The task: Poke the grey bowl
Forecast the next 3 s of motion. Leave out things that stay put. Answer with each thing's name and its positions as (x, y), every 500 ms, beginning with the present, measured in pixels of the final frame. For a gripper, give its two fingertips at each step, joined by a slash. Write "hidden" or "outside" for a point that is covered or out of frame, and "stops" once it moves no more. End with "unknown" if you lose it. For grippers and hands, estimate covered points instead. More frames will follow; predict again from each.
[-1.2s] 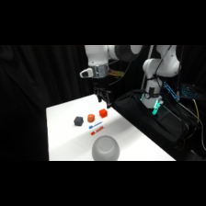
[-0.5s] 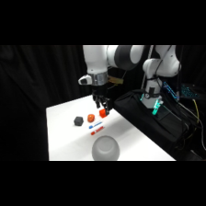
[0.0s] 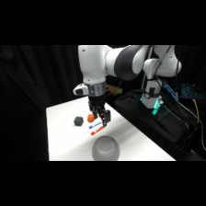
black robot gripper: (96, 118)/(104, 127) (99, 127)/(105, 134) (102, 136)/(105, 140) (105, 144)/(106, 146) (102, 137)/(107, 141) (99, 129)/(107, 137) (96, 124)/(108, 134)

